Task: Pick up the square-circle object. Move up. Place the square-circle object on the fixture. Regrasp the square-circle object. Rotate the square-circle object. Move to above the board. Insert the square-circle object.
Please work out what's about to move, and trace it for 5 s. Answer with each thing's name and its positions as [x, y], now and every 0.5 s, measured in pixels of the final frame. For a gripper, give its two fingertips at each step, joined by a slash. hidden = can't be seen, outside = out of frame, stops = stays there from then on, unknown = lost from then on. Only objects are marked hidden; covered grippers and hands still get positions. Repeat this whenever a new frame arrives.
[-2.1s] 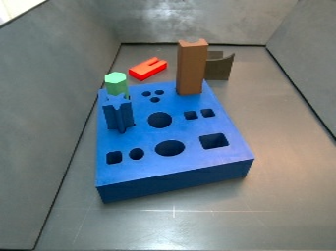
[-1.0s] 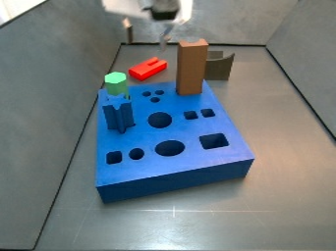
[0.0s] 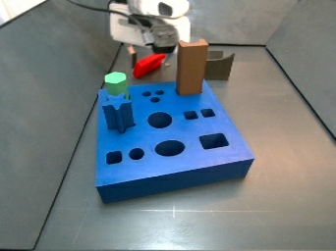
red two-pronged square-circle block: [149, 65] [152, 70] [152, 71] [151, 71] [151, 71] [150, 70] [151, 63] [151, 50] [150, 34] [148, 14] [151, 2]
gripper: [164, 75]/[138, 68] [157, 76]/[132, 69] [160, 78]/[136, 71] [151, 78]/[140, 75] [150, 79]/[140, 75] [150, 78]/[139, 74] [151, 70]/[140, 67] [150, 59]/[139, 55] [150, 41]/[138, 38] [149, 22]/[136, 19] [154, 7]/[139, 5]

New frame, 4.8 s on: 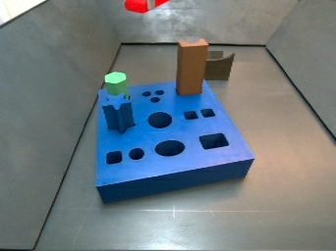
red two-pronged square-circle block: [148, 3] [156, 2] [170, 2] [183, 3] [197, 4] [212, 6] [211, 15] [208, 46] [208, 57] [208, 60] [208, 60]
gripper: [149, 9]/[135, 7] [165, 6]/[149, 5] [180, 5]/[163, 5] [191, 4]/[175, 4] [208, 7]/[191, 8] [223, 7]/[206, 8] [221, 17]/[205, 17] [217, 47]/[203, 46] [217, 57]/[203, 56] [227, 55]/[195, 53] [233, 29]/[199, 27]

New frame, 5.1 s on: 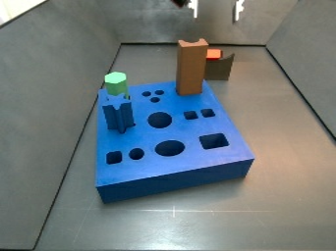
gripper: [235, 23]/[199, 21] [241, 5]/[202, 1] [241, 3]/outside [239, 3]/outside [237, 1]/outside outside outside outside [227, 12]/[193, 10] [223, 34]/[191, 34] [221, 53]/[190, 53]

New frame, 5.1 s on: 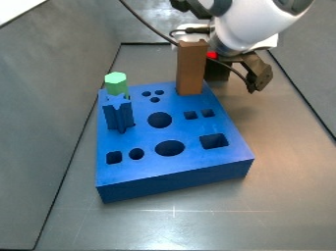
red two-pronged square-circle block: [208, 60] [207, 58] [199, 44] [185, 19] [171, 4] hidden hidden [158, 1] [153, 2] [148, 2] [147, 2]
gripper: [221, 55]/[191, 55] [215, 56]/[197, 56] [205, 43]/[191, 43] [194, 19]/[179, 19] outside outside outside outside outside outside outside

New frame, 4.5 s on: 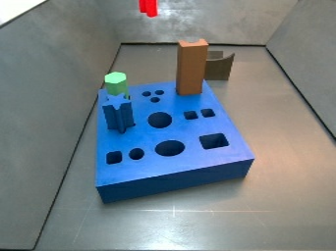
red two-pronged square-circle block: [148, 2] [147, 2] [145, 2] [145, 2] [145, 2] [146, 2] [147, 4] [147, 10] [147, 20] [148, 38] [149, 51]
gripper: outside outside outside outside outside outside outside outside [140, 16]/[156, 16] [142, 36]/[157, 37] [142, 52]/[157, 52]

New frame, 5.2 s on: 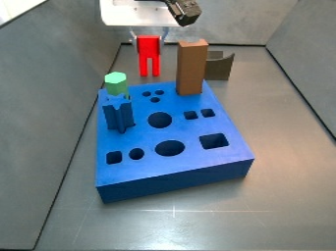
gripper: [143, 54]/[157, 54] [135, 48]/[167, 48] [132, 26]/[166, 26] [132, 28]/[165, 24] [134, 30]/[162, 22] [139, 31]/[158, 21] [144, 32]/[153, 20] [151, 32]/[147, 20] [156, 32]/[142, 21] [161, 30]/[137, 22] [165, 28]/[133, 24]

